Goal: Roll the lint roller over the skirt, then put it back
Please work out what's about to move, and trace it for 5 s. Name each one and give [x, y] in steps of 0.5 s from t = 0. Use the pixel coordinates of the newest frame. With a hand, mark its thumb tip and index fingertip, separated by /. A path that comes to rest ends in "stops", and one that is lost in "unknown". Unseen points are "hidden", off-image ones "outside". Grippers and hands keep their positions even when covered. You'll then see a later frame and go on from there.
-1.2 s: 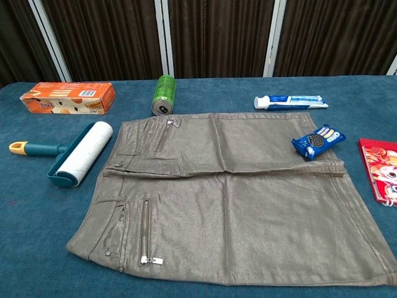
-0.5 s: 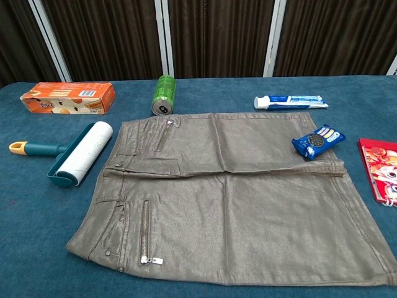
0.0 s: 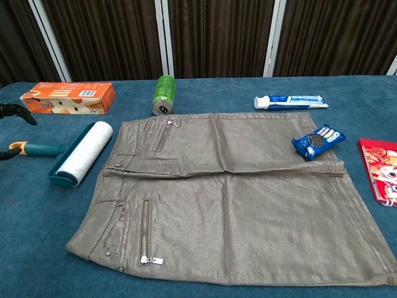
teal lint roller: [72, 153] [72, 153] [72, 153] [73, 151] [74, 140] [104, 127] [135, 125] [172, 138] [217, 151] [230, 158] [186, 146]
left robot hand: [21, 150]/[36, 124] [43, 157]/[55, 138] [55, 158]/[65, 142] [54, 156]/[63, 145] [51, 136]/[62, 127] [83, 119]/[91, 112] [115, 114]/[123, 107] [153, 126]/[161, 118] [199, 136]/[207, 129] [212, 142]/[220, 134] [166, 133]/[174, 125]

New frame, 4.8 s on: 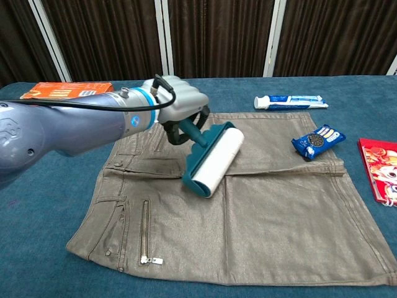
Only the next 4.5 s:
teal lint roller: [208, 151] [153, 138] [137, 133] [185, 146] [228, 163] [184, 150] [118, 137] [84, 139] [73, 149] [72, 151]
left robot hand: [189, 137]/[197, 129] [132, 127]/[140, 120] [114, 124]/[123, 116] [163, 134]/[172, 127] [206, 149]/[215, 142] [161, 138]/[171, 130] [95, 127]/[105, 120] [61, 130]/[70, 123] [26, 138]/[53, 92] outside

